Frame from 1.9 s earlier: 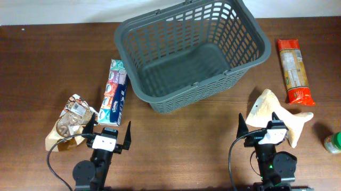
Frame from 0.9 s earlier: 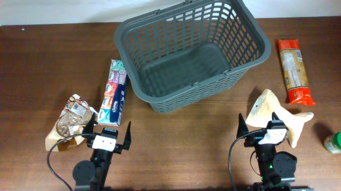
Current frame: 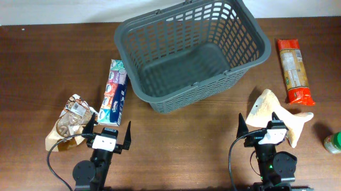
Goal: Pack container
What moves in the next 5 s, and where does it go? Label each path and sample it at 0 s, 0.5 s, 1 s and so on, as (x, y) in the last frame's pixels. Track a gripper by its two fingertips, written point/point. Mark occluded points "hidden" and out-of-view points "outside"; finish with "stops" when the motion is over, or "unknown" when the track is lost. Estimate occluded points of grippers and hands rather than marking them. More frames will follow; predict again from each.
robot's left gripper: (98, 116)/(127, 122) (110, 117)/(136, 126) (129, 123)/(150, 140) (132, 127)/(151, 148) (119, 120)/(145, 152) (118, 76)/(143, 115) (121, 112)/(148, 136) (147, 129)/(174, 151) (168, 136)/(197, 156) (169, 135)/(199, 153) (181, 137)/(195, 146)
robot's right gripper: (244, 115)/(272, 113) (244, 114)/(270, 114) (236, 117)/(258, 114) (244, 123)/(268, 119) (278, 133)/(313, 123) (277, 122)/(313, 120) (270, 81)/(307, 81) (260, 59)/(295, 60) (257, 43)/(292, 39) (235, 36)/(263, 31) (232, 43)/(234, 42)

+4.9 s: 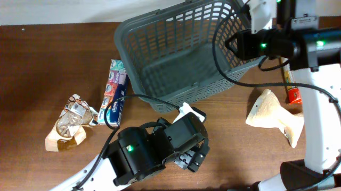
robot's left gripper: (174, 134)/(202, 151) (185, 133)/(185, 133) (189, 131)/(189, 131) (186, 127)/(186, 127) (182, 120)/(182, 120) (182, 120)/(182, 120) (181, 119)/(181, 119) (174, 111)/(174, 111) (166, 105)/(166, 105) (153, 99)/(153, 99) (143, 95)/(143, 95)
robot's right gripper: (229, 43)/(237, 40) (238, 39)/(238, 39) (236, 41)/(236, 41) (240, 41)/(240, 41) (239, 46)/(239, 46) (237, 49)/(237, 49) (239, 53)/(239, 53) (240, 56)/(240, 56) (241, 58)/(241, 58) (241, 63)/(241, 63) (242, 67)/(242, 67)

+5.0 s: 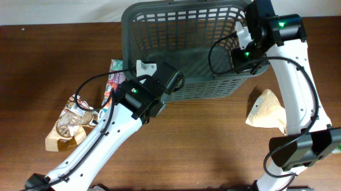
robot's left gripper: (143, 95)/(143, 95) (143, 95)/(143, 95) (142, 93)/(142, 93) (140, 92)/(140, 92) (99, 113)/(99, 113) (40, 137)/(81, 127) (26, 138)/(69, 124) (26, 137)/(69, 124) (38, 138)/(79, 127) (48, 139)/(88, 132) (49, 140)/(89, 132)
robot's right gripper: (242, 67)/(242, 67) (241, 67)/(241, 67) (240, 68)/(240, 68) (237, 65)/(237, 65) (262, 49)/(262, 49) (318, 69)/outside (295, 99)/(333, 111) (313, 107)/(335, 135) outside outside outside

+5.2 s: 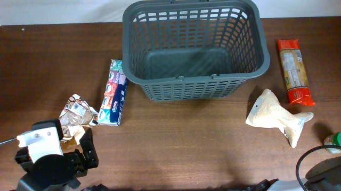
robot's right gripper: outside outside outside outside outside outside outside outside outside (338, 134)/(338, 158) (334, 133)/(335, 157)

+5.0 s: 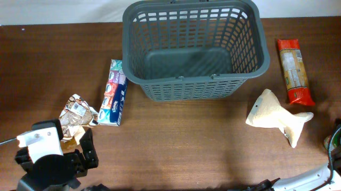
jar with green lid: (334, 143) (334, 143) (334, 143) (334, 143) (334, 143) (333, 143) (332, 143) (332, 142) (330, 142) hidden (323, 35)
robot's right gripper: (334, 133)/(335, 157) (334, 132)/(335, 155) (335, 132)/(336, 155) (335, 131)/(336, 155) (335, 131)/(336, 155) (334, 132)/(335, 155) (332, 134)/(334, 156) (332, 137)/(333, 152) (329, 136)/(332, 151) outside (302, 14)/(316, 20)

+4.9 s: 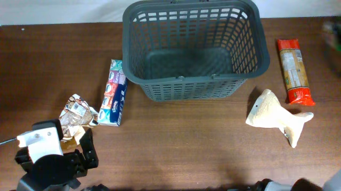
jar with green lid: (334, 35) (279, 37) (225, 40) (214, 51) (215, 63) (214, 68) stops
robot's right gripper: (327, 20)/(338, 31) (240, 18)/(256, 14) (209, 33)/(224, 30) (210, 51)/(224, 48) (208, 62)/(222, 59) (207, 68)/(221, 66) (206, 74)/(220, 73) (205, 75)/(222, 73) (203, 59)/(226, 56) (220, 29)/(249, 26) (298, 15)/(329, 27)

